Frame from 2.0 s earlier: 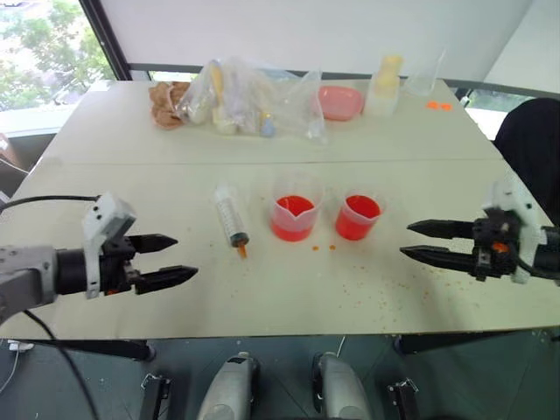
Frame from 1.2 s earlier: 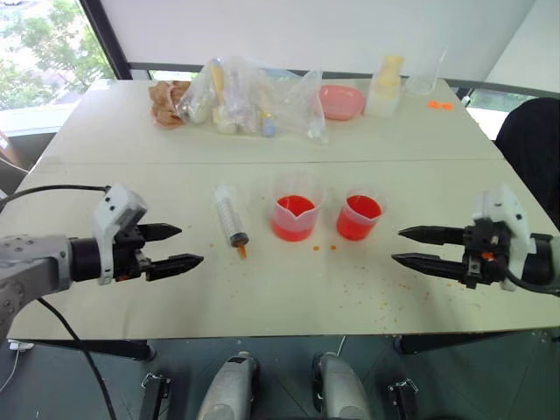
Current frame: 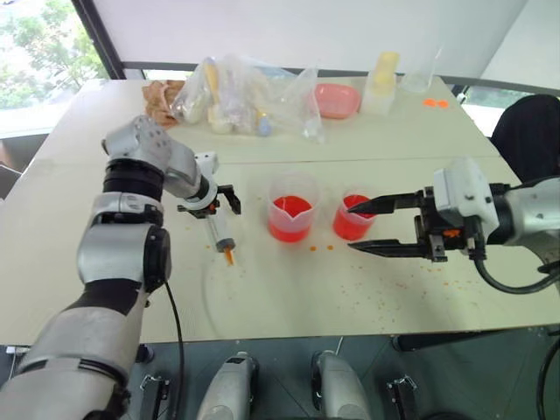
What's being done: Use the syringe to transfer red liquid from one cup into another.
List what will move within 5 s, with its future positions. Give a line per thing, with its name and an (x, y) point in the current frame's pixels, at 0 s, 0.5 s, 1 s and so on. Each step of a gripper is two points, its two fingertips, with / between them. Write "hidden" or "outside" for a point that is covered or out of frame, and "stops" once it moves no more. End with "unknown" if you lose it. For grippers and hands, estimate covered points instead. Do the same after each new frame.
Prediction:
clear syringe with orange tip: (218, 224) (220, 217) (282, 93) (314, 133) (314, 161) (312, 164) (311, 168) (310, 174) (309, 178) (312, 171) (316, 167)
left gripper: (239, 213)/(195, 215) (230, 207)/(211, 208) (292, 75)/(302, 79) (318, 118)/(335, 136) (319, 145)/(334, 165) (318, 148)/(334, 169) (317, 153)/(333, 174) (314, 161)/(330, 180) (312, 167)/(327, 186) (312, 163)/(326, 181) (316, 163)/(331, 180)
right gripper: (347, 211)/(347, 245) (344, 213)/(345, 249) (416, 110)/(397, 140) (418, 63)/(393, 94) (371, 80)/(352, 112) (342, 102)/(326, 133) (334, 112)/(323, 137) (326, 123)/(322, 141) (319, 131)/(322, 144) (323, 116)/(327, 129) (364, 72)/(337, 120)

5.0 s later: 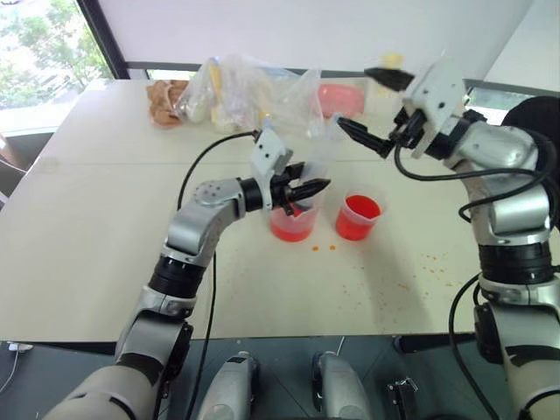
clear syringe with orange tip: (316, 167) (306, 133) (364, 90) (405, 140) (398, 151) (396, 156) (399, 152) (403, 148) (406, 140) (387, 93) (233, 86)
left gripper: (316, 163)/(331, 180) (305, 129)/(321, 144) (362, 90)/(384, 108) (403, 136)/(423, 157) (400, 143)/(418, 165) (395, 147)/(411, 170) (399, 142)/(417, 165) (404, 136)/(424, 159) (406, 129)/(425, 150) (390, 78)/(414, 102) (234, 63)/(250, 72)
right gripper: (364, 72)/(337, 120) (404, 121)/(374, 161) (488, 91)/(443, 132) (513, 54)/(459, 103) (479, 59)/(431, 108) (425, 92)/(421, 100) (427, 92)/(422, 102) (429, 93)/(424, 105) (441, 94)/(429, 103) (488, 117)/(457, 140) (410, 165)/(395, 199)

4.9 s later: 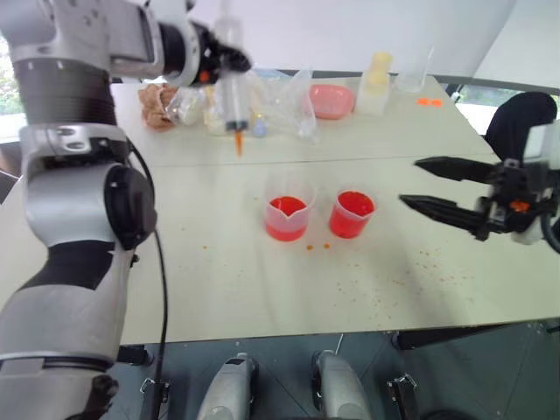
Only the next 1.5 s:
clear syringe with orange tip: (232, 74) (235, 131) (239, 187) (238, 220)
left gripper: (235, 55)/(251, 65) (230, 94)/(245, 101) (226, 132)/(238, 137) (217, 152)/(228, 156)
right gripper: (414, 163)/(399, 197) (392, 174)/(379, 208) (370, 186)/(359, 218) (374, 182)/(359, 212)

